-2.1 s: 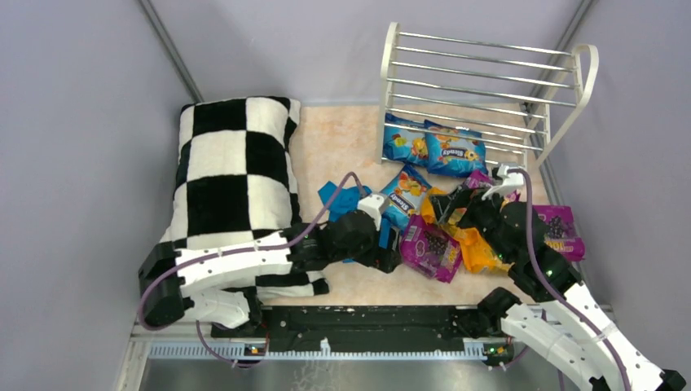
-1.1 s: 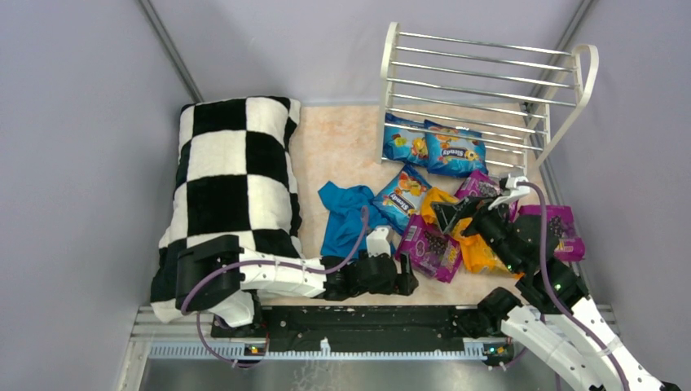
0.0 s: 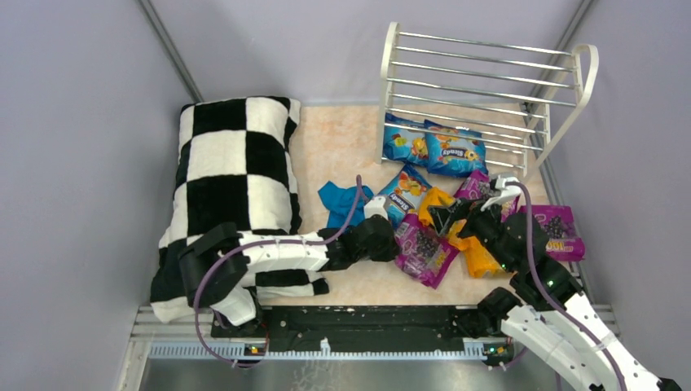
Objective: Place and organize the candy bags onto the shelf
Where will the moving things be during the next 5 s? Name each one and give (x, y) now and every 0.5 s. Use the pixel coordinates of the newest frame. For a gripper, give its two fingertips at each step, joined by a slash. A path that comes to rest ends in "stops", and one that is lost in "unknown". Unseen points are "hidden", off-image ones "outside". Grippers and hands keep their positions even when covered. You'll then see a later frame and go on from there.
purple candy bag: (424, 251) (373, 224) (352, 212) (352, 203) (369, 199) (375, 196) (375, 188) (378, 185) (381, 181) (404, 139) (440, 72)
robot's left gripper: (400, 249)/(400, 249) (360, 226)/(360, 226) (339, 213)/(339, 213) (340, 198)/(340, 198) (351, 199)/(351, 199) (357, 192)/(357, 192) (356, 186)/(356, 186) (350, 181)/(351, 185) (316, 176)/(337, 181) (255, 165)/(289, 166) (251, 160)/(288, 164)
robot's right gripper: (429, 205)/(459, 200) (402, 215)/(429, 208) (381, 226)/(401, 217) (394, 212)/(408, 208) (395, 213)/(392, 213) (396, 204)/(378, 211) (391, 192)/(380, 198) (394, 190)/(389, 193) (399, 188)/(396, 190) (404, 153)/(405, 155) (440, 74)/(444, 77)

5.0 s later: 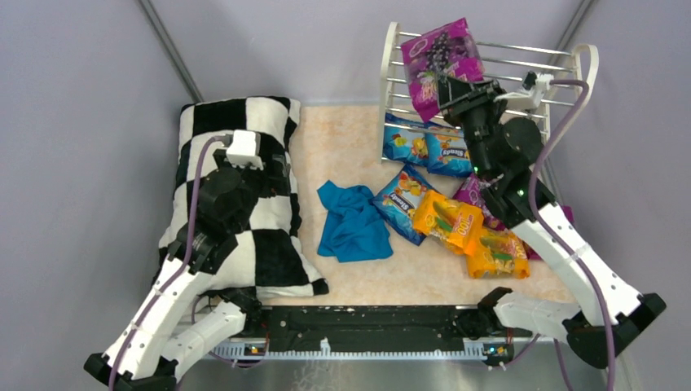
purple candy bag: (443, 68) (434, 52) (428, 47) (423, 45) stops
robot's left gripper: (252, 161)/(288, 164) (264, 172)/(298, 177) (271, 175)/(304, 182) (274, 176)/(306, 183) (274, 176)/(306, 183) (275, 177)/(307, 184) (288, 181)/(318, 189) (371, 232)/(393, 233) (401, 251)/(419, 236) (417, 247)/(433, 232) (431, 234)/(441, 224)
robot's right gripper: (441, 73)/(444, 76) (431, 52)/(433, 56) (424, 47)/(426, 50) (421, 46)/(422, 50) (407, 38)/(415, 55) (390, 60)/(405, 79) (364, 194)/(390, 188) (420, 174)/(455, 168) (449, 182)/(483, 176) (454, 193)/(487, 188) (456, 190)/(490, 186)

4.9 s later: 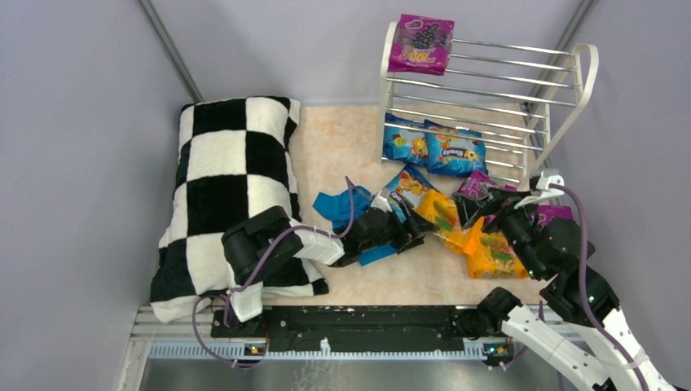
orange candy bag: (448, 221) (419, 214) (390, 206) (366, 200) (361, 197) (373, 187) (381, 187) (384, 187) (400, 181) (420, 149) (433, 114)
robot's left gripper: (423, 240)/(438, 227) (430, 230)/(433, 227) (407, 219)/(407, 219) (359, 196)/(359, 196) (353, 194)/(353, 194) (366, 181)/(366, 181) (371, 180)/(371, 180) (365, 184)/(372, 186) (327, 166)/(350, 172) (263, 144)/(298, 153) (249, 161)/(286, 167)
robot's right gripper: (455, 191)/(488, 187) (456, 189)/(490, 184) (429, 185)/(461, 181) (406, 174)/(426, 178) (388, 191)/(391, 206) (396, 184)/(387, 206) (398, 176)/(386, 195) (397, 179)/(391, 188) (413, 174)/(410, 180) (428, 146)/(426, 152) (441, 115)/(440, 120)

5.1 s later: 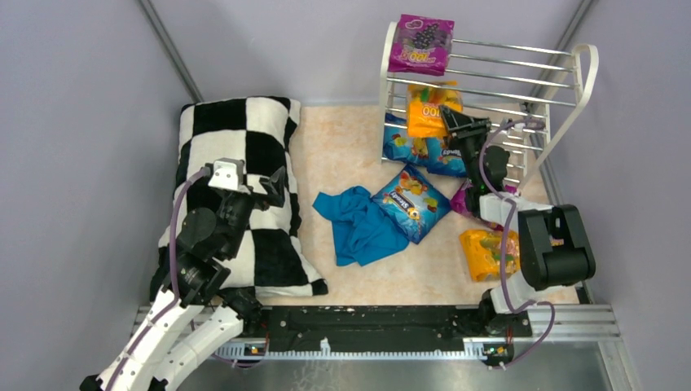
purple candy bag: (421, 44) (421, 44) (421, 44) (420, 47) (417, 56) (414, 56) (412, 56) stops
orange candy bag: (434, 109) (429, 96) (416, 93) (416, 95) (419, 105) (412, 108) (406, 112) (402, 115) (403, 118) (402, 117) (401, 110)
robot's left gripper: (247, 161)/(284, 167) (250, 160)/(286, 166) (252, 160)/(289, 167) (255, 160)/(292, 167) (255, 160)/(292, 167) (258, 160)/(294, 167) (261, 160)/(297, 168) (264, 161)/(300, 169) (267, 161)/(302, 170) stops
robot's right gripper: (442, 106)/(441, 111) (433, 95)/(433, 100) (422, 91)/(422, 95) (422, 90)/(425, 101) (420, 97)/(426, 112) (407, 104)/(409, 108) (397, 107)/(407, 117) (399, 115)/(416, 131) (401, 135)/(422, 144) (392, 144)/(402, 147) (392, 137)/(398, 139)

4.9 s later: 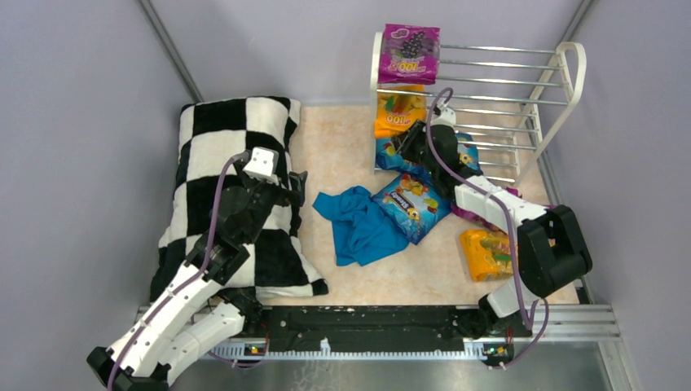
robot's left gripper: (271, 163)/(306, 172) (274, 163)/(308, 173) (279, 166)/(312, 177) (291, 170)/(322, 182) stops
robot's right gripper: (392, 138)/(398, 140) (390, 141)/(405, 145) (428, 147)/(449, 154) (438, 129)/(451, 137) (430, 119)/(441, 130) (417, 112)/(427, 123) (423, 116)/(423, 116) (426, 107)/(426, 108) (419, 100)/(419, 100) (423, 101)/(423, 101) (415, 99)/(424, 106)

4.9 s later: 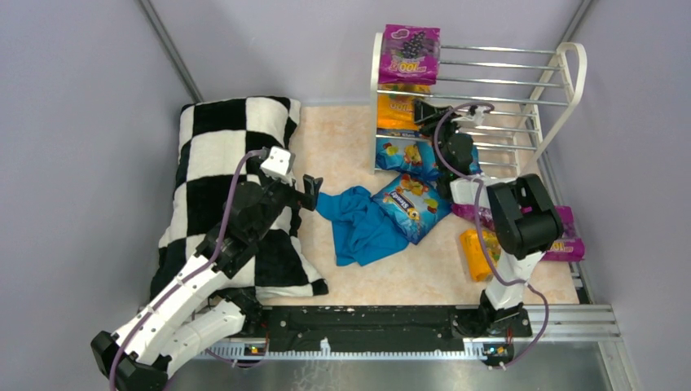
purple candy bag: (409, 54) (412, 68) (413, 80) (414, 91) (415, 93) (417, 87) (422, 65) (427, 52) stops
orange candy bag: (403, 104) (407, 114) (409, 129) (410, 139) (410, 142) (412, 134) (414, 113) (418, 101) stops
white wire shelf: (473, 107) (475, 114) (476, 123) (477, 130) (477, 131) (480, 128) (485, 117) (489, 110) stops
blue candy bag: (411, 206) (413, 212) (417, 227) stops
blue candy bag: (403, 151) (403, 161) (402, 175) (402, 180) (402, 180) (404, 175) (409, 158) (412, 148) stops
blue candy bag: (450, 157) (450, 166) (450, 179) (451, 184) (451, 185) (452, 181) (456, 167) (459, 158) stops
purple candy bag: (486, 203) (489, 208) (496, 223) stops
robot's left gripper: (289, 166)/(321, 178) (290, 166)/(322, 179) (299, 169)/(329, 183) (357, 202)/(370, 206) (382, 209)/(387, 208) (387, 205)/(393, 203) (382, 179)/(388, 176) (348, 170)/(362, 159) (321, 118)/(344, 121) (303, 158)/(333, 163) (297, 152)/(328, 158)
robot's right gripper: (415, 100)/(421, 104) (423, 108)/(439, 121) (423, 123)/(441, 134) (425, 132)/(431, 134) (428, 130)/(432, 132) (439, 128)/(442, 132) (433, 150)/(440, 155) (418, 181)/(437, 185) (428, 205)/(456, 212) (467, 212)/(497, 230) (471, 210)/(500, 219)

